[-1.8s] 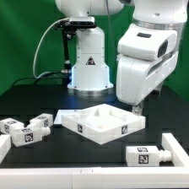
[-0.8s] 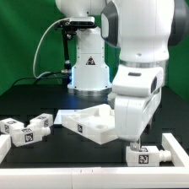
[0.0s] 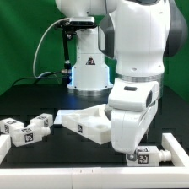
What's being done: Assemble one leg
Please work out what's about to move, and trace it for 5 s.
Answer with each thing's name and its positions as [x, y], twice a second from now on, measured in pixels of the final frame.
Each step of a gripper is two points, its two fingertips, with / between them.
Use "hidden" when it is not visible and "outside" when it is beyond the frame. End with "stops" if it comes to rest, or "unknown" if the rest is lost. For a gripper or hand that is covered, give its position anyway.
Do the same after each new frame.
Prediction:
white table leg: [147, 156] [152, 137] [157, 119] [163, 109] [168, 102] [169, 109] [167, 120] [165, 123] stops
gripper: [133, 159]/[141, 143] [135, 150]/[139, 144] [149, 110]/[154, 106] [152, 109]/[157, 105] [163, 96]/[167, 93] [164, 101]/[169, 98] [160, 118]/[166, 114] [157, 120]/[166, 115] [136, 96]/[149, 89] [102, 104]/[115, 96] [98, 109]/[112, 100]

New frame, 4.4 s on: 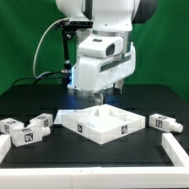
white square tabletop: [103, 123] [103, 123] [103, 123] [103, 122] [103, 122] [103, 122] [109, 123] [115, 131] [119, 138] [124, 145] [131, 149]
gripper: [104, 102]/[117, 94] [102, 105]/[115, 97] [74, 128]/[90, 119] [67, 136]/[83, 127] [74, 132]/[77, 131] [72, 128]/[74, 128] [76, 128]/[78, 128] [81, 136]/[83, 136] [81, 140]/[83, 140] [86, 147]/[88, 147] [89, 153]/[92, 152]

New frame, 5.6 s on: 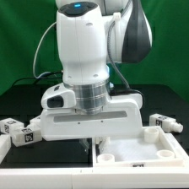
gripper: [92, 154]/[95, 153] [92, 156]/[95, 156] [85, 150]/[110, 149] [101, 124]/[131, 122] [115, 116]/[141, 111] [124, 110]/[147, 105] [145, 100]/[165, 96] [151, 102]/[169, 98] [162, 109]/[177, 104] [159, 123]/[173, 118] [162, 125]/[171, 121]

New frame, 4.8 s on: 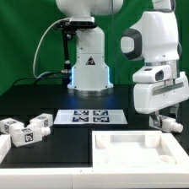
white table leg: [165, 123] [165, 121] [151, 111] [141, 114] [133, 116] [133, 116] [125, 118] [123, 119] [121, 120] stops
gripper: [159, 126]/[173, 120] [159, 121]/[165, 119] [146, 112]/[153, 110] [139, 114]/[147, 112] [129, 117]/[132, 115] [132, 118]/[131, 115] [122, 121]/[118, 117] [129, 122]/[120, 119] [127, 122]/[117, 120] [129, 123]/[112, 121] [125, 109]/[102, 105]

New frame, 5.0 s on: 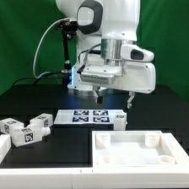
gripper: [125, 109]/[102, 105] [130, 109]/[115, 104] [126, 111]/[118, 106] [123, 111]/[127, 106] [118, 110]/[137, 106] [116, 110]/[140, 107] [111, 110]/[136, 110] [110, 106]/[135, 107] [110, 105]/[135, 106] [111, 106]/[136, 107] [111, 115]/[135, 117]

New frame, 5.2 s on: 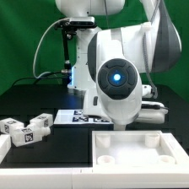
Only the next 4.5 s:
white table leg: [120, 120] [125, 121] [128, 110] [131, 98] [137, 94] [146, 94] [154, 99] [161, 105] [162, 114] [167, 122]
gripper: [112, 119]/[136, 121] [118, 121]/[132, 122] [122, 101]/[133, 102] [125, 95]/[137, 95] [131, 92]/[144, 91] [140, 93]/[154, 92] [150, 96]/[165, 94] [153, 99]/[168, 97] [150, 108]/[166, 107] [160, 117]/[175, 115]

